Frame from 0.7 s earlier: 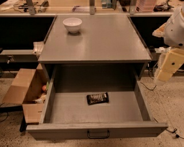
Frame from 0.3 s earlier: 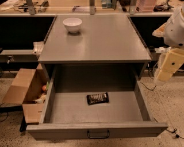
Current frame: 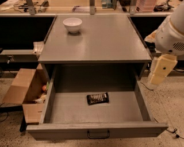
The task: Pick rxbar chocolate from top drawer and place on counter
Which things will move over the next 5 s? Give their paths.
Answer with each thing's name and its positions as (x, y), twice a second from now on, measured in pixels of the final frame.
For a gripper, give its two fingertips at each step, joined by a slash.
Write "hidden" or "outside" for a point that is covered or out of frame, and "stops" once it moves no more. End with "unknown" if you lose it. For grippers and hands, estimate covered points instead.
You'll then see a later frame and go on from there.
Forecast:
black rxbar chocolate bar: (98, 98) (98, 98) (98, 98) (98, 98) (98, 98) (98, 98) (98, 98) (98, 99) (98, 100) (103, 92) (111, 83)
robot gripper with yellow fingers: (145, 40)/(151, 88) (126, 60)/(133, 105) (116, 70)/(123, 111) (111, 74)/(116, 112) (105, 79)/(110, 113) (101, 82)/(105, 113) (98, 86)/(101, 112) (96, 90)/(97, 110) (95, 94)/(95, 104) (99, 87)/(100, 97) (106, 77)/(106, 88)

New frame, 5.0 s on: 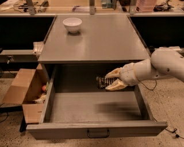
black rxbar chocolate bar: (111, 83) (112, 69) (113, 56) (114, 47) (114, 44) (114, 40) (114, 38) (114, 38) (114, 37) (114, 38) (114, 41)
robot gripper with yellow fingers: (106, 77)/(106, 88) (107, 63)/(107, 75) (109, 49)/(109, 62) (110, 40)/(110, 53) (110, 37)/(109, 49) (110, 34)/(109, 44) (111, 33)/(109, 41) (111, 33)/(109, 40) (112, 33)/(109, 39) (113, 29)/(109, 38) (118, 22)/(108, 39)

